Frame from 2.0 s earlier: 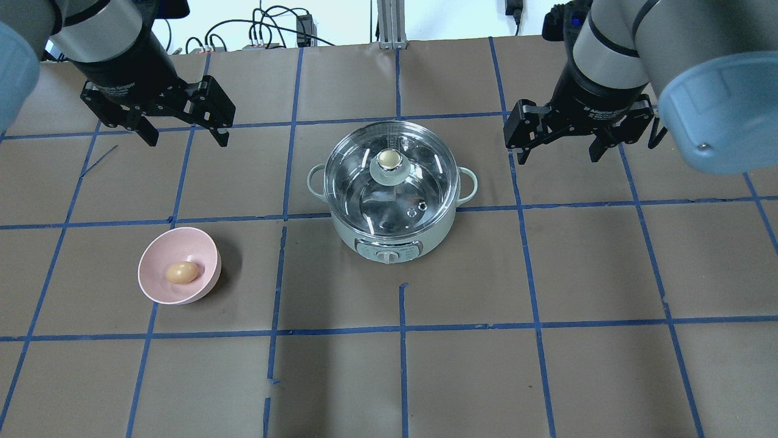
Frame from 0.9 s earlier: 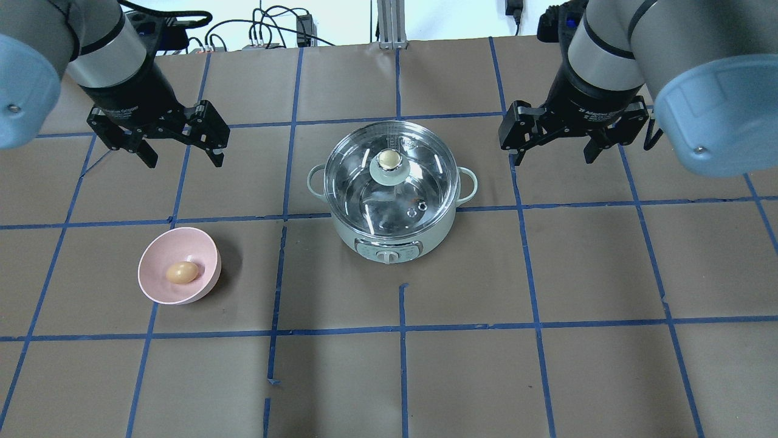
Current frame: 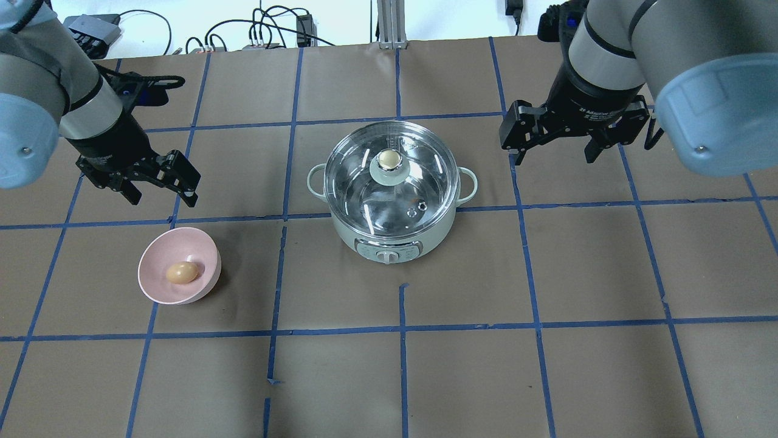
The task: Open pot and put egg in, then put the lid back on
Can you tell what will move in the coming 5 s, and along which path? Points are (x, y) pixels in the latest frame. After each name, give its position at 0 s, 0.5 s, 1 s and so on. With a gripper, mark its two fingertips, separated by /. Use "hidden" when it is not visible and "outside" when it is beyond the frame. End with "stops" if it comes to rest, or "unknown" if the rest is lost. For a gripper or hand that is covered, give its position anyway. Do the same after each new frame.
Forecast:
robot's left gripper: (141, 200)/(193, 202) (143, 219)/(191, 223) (144, 228)/(190, 235) (142, 241)/(187, 251) (138, 257)/(182, 265) (150, 260)/(192, 270) (157, 260)/(197, 271) (159, 260)/(198, 271) (169, 257)/(206, 272) (173, 259)/(209, 275) (175, 262)/(210, 277)
robot's right gripper: (518, 159)/(585, 158) (518, 159)/(584, 158) (518, 160)/(584, 158) (518, 160)/(584, 159) (518, 159)/(584, 157) (517, 157)/(583, 156) (483, 141)/(545, 144) (409, 129)/(464, 132) (374, 141)/(424, 147) (362, 149)/(408, 155) (366, 161)/(409, 165)

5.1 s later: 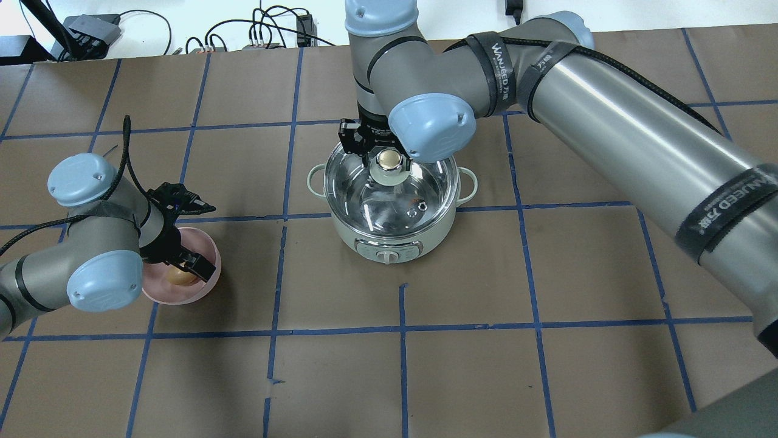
glass pot lid: (391, 178) (391, 173) (438, 168) (491, 163) (543, 158) stops
brown egg: (181, 275) (182, 273) (183, 273) (183, 274) (184, 275) (185, 278) (187, 282) (189, 284) (189, 284) (183, 275) (181, 239)
robot's left gripper: (174, 262)/(210, 277) (174, 257)/(211, 271) (173, 257)/(211, 270) (175, 259)/(213, 272) (172, 262)/(210, 275) (173, 269)/(211, 281) (176, 271)/(209, 282) (186, 277)/(204, 283) (187, 280)/(205, 285) (180, 270)/(198, 276) (168, 241)/(188, 246)
robot's right gripper: (368, 162)/(409, 166) (377, 162)/(403, 165) (414, 137)/(446, 140) (515, 132)/(552, 134) (531, 135)/(568, 137) stops

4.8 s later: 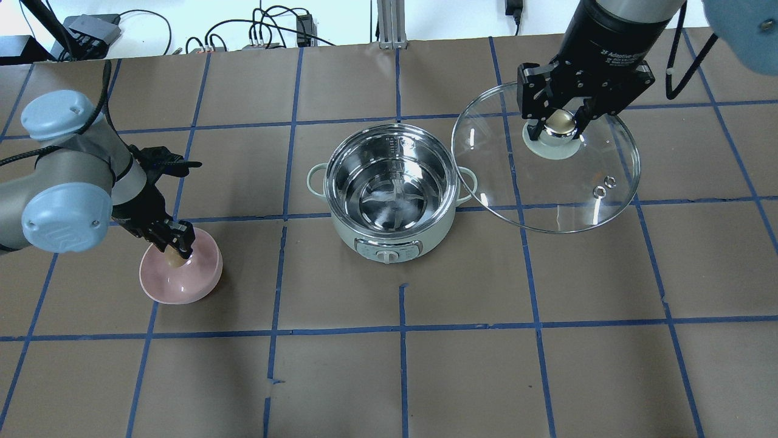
glass pot lid: (546, 157) (547, 156) (548, 156) (548, 156) (548, 156) (549, 156) (548, 155) (507, 141) (421, 145) (381, 164) (386, 171)
brown egg: (174, 253) (194, 213) (261, 174) (322, 153) (349, 165) (356, 179) (356, 191) stops
robot's left gripper: (169, 250)/(189, 256) (185, 211)/(206, 215) (247, 156)/(270, 160) (319, 144)/(343, 145) (340, 159)/(363, 160) (337, 165)/(373, 168) (292, 141)/(342, 143) (204, 151)/(264, 148) (160, 143)/(229, 142) (147, 137)/(215, 138) (149, 139)/(217, 141)
robot's right gripper: (533, 135)/(570, 134) (534, 135)/(570, 134) (536, 136)/(572, 134) (535, 135)/(571, 134) (535, 134)/(572, 133) (536, 134)/(573, 133) (536, 134)/(572, 133) (503, 122)/(538, 120) (405, 125)/(436, 123) (365, 148)/(393, 146) (371, 158)/(397, 155)

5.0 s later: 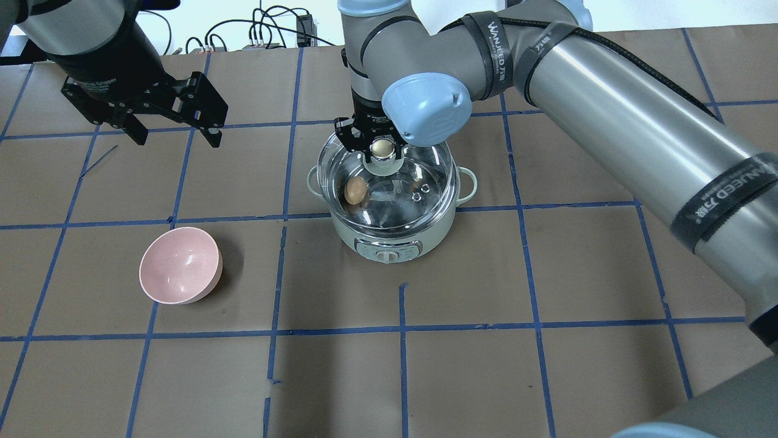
robot's right gripper: (370, 158)/(397, 154) (372, 164)/(399, 160) (374, 163)/(400, 160) (377, 167)/(403, 163) (378, 170)/(404, 166) (377, 169)/(403, 165) (369, 167)/(411, 160) (394, 145)/(452, 140) (495, 139)/(563, 139) (509, 120)/(578, 121) (506, 118)/(575, 118)

